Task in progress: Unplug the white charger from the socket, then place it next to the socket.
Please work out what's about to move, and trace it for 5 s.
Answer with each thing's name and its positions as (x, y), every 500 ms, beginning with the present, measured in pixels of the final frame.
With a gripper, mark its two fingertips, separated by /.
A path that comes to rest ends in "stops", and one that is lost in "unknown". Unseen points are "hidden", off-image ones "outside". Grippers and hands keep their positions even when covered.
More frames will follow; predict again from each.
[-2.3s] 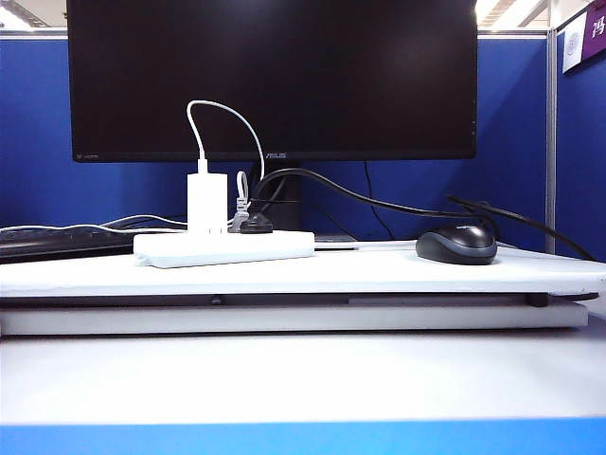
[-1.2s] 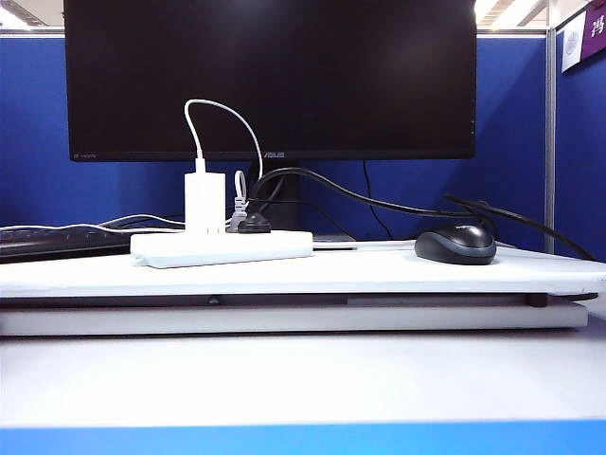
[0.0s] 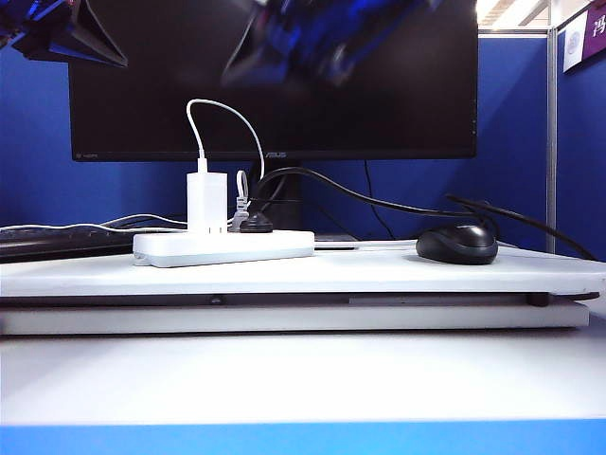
robot's left gripper: (123, 56)/(123, 56) (123, 78)/(123, 78) (145, 151)/(145, 151) (156, 167)/(156, 167) (159, 164)/(159, 164) (159, 165)/(159, 165) (159, 165)/(159, 165) (160, 178)/(160, 178) (158, 194)/(158, 194) (161, 209)/(161, 209) (166, 209)/(166, 209)
robot's right gripper: (230, 72)/(232, 73) (191, 143)/(234, 153) (196, 156)/(239, 164) (186, 175)/(229, 182) (186, 191)/(228, 197) (186, 192)/(223, 197) (178, 192)/(212, 196) (182, 205)/(214, 207) (189, 203)/(220, 205) (184, 187)/(218, 192) (151, 177)/(217, 188)

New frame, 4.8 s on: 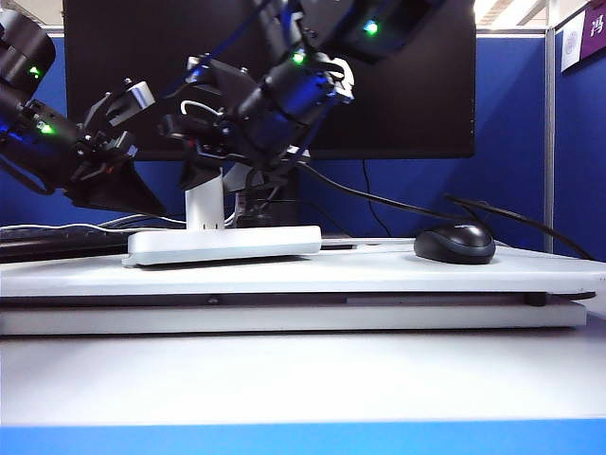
white charger: (205, 199) (210, 202) (210, 202) (210, 202) (210, 202) (213, 202) (227, 202) (227, 202) (227, 202) stops
white power strip: (223, 245) (228, 249) (228, 249) (228, 249) (228, 249) (230, 249) (241, 249) (241, 249) (240, 249) stops
robot's left gripper: (165, 211)/(165, 211) (164, 208)/(164, 208) (170, 201)/(170, 201) (166, 204)/(166, 204) (154, 223)/(154, 223) (160, 238)/(160, 238) (187, 233)/(187, 233) (192, 161)/(192, 161) (190, 159)/(190, 159) (193, 163)/(193, 162) (188, 174)/(188, 174)
robot's right gripper: (174, 186)/(210, 192) (178, 152)/(235, 164) (242, 161)/(243, 161) (261, 210)/(263, 210) (263, 251)/(265, 251) (289, 247)/(290, 247) (297, 231)/(298, 231) (247, 141)/(290, 149) (219, 157)/(251, 164) (209, 180)/(241, 185) (204, 187)/(235, 191)

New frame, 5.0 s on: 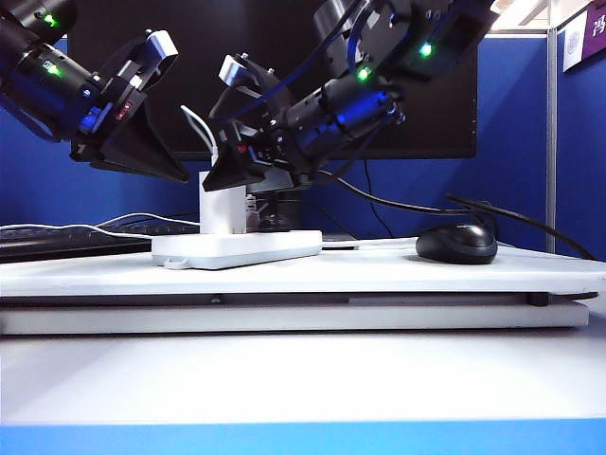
robot's left gripper: (188, 174)/(188, 174) (175, 189)/(175, 189) (174, 189)/(174, 189) (174, 190)/(174, 190) (175, 190)/(175, 190) (175, 190)/(175, 190) (175, 190)/(175, 190) (179, 188)/(179, 188) (187, 202)/(187, 202) (189, 221)/(189, 221) (195, 229)/(195, 229)
robot's right gripper: (205, 187)/(236, 192) (203, 174)/(234, 179) (205, 149)/(237, 155) (196, 160)/(228, 162) (199, 185)/(229, 185) (202, 195)/(231, 195) (203, 199)/(232, 198) (207, 201)/(225, 201) stops

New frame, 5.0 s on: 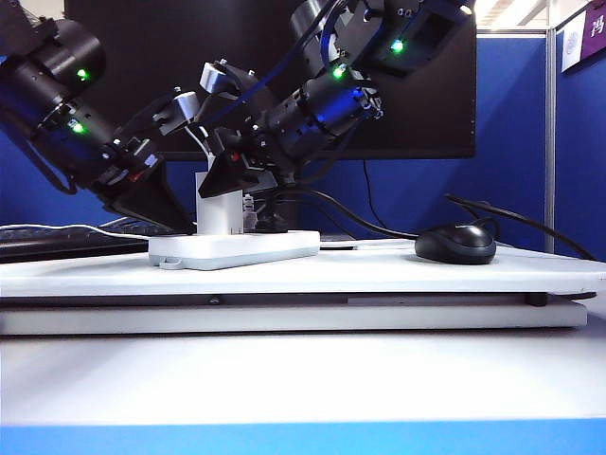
white charger: (220, 203) (220, 203) (220, 203) (222, 202) (224, 201) (226, 201) (231, 201) (235, 200) stops
white power strip: (234, 248) (234, 248) (234, 248) (236, 249) (238, 249) (239, 249) (245, 248) (249, 248) stops
robot's left gripper: (195, 229)/(195, 229) (190, 231)/(190, 231) (191, 232)/(191, 232) (194, 233)/(194, 233) (196, 233)/(196, 233) (196, 233)/(196, 233) (197, 232)/(197, 232) (203, 231)/(203, 231) (214, 229)/(214, 229) (219, 233)/(219, 233) (220, 233)/(220, 233)
robot's right gripper: (203, 200)/(220, 200) (202, 199)/(219, 199) (202, 197)/(220, 197) (205, 194)/(222, 193) (206, 191)/(224, 191) (208, 190)/(225, 191) (215, 187)/(232, 188) stops

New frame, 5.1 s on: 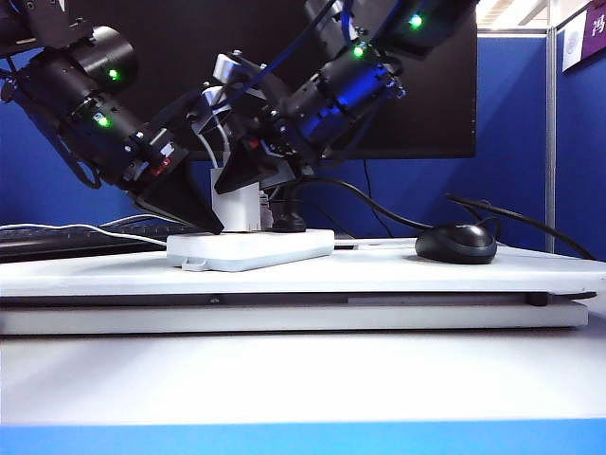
white charger: (236, 199) (238, 195) (240, 193) (244, 192) (242, 167) (246, 156) (266, 151) (283, 124) (300, 116) (324, 102) (351, 152)
robot's left gripper: (220, 233)/(220, 233) (222, 231)/(222, 231) (224, 232)/(224, 232) (226, 231)/(226, 231) (224, 234)/(224, 234) (230, 229)/(230, 229) (238, 167)/(238, 167) (221, 98)/(221, 98) (203, 66)/(203, 66) stops
robot's right gripper: (215, 184)/(232, 186) (217, 181)/(234, 182) (220, 178)/(237, 180) (224, 177)/(240, 180) (223, 143)/(240, 148) (235, 142)/(251, 146) (250, 150)/(266, 154) (274, 111)/(290, 117) (286, 108)/(303, 117) (304, 86)/(322, 98) (342, 130)/(363, 138)

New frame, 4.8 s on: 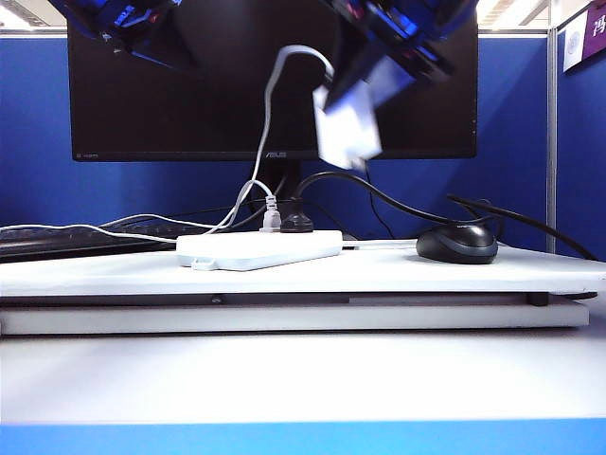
white charger: (347, 124) (357, 188) (354, 206) (342, 215) (332, 226) (336, 238) (343, 249) stops
robot's left gripper: (202, 67)/(202, 67) (207, 65)/(207, 65) (207, 64)/(207, 64) (207, 65)/(207, 65) (206, 69)/(206, 69) (206, 69)/(206, 69) outside outside outside outside outside
robot's right gripper: (327, 111)/(347, 121) (336, 179)/(358, 187) (337, 200)/(361, 209) (328, 211)/(352, 223) (304, 194)/(357, 223) (338, 163)/(394, 186) outside outside outside outside outside

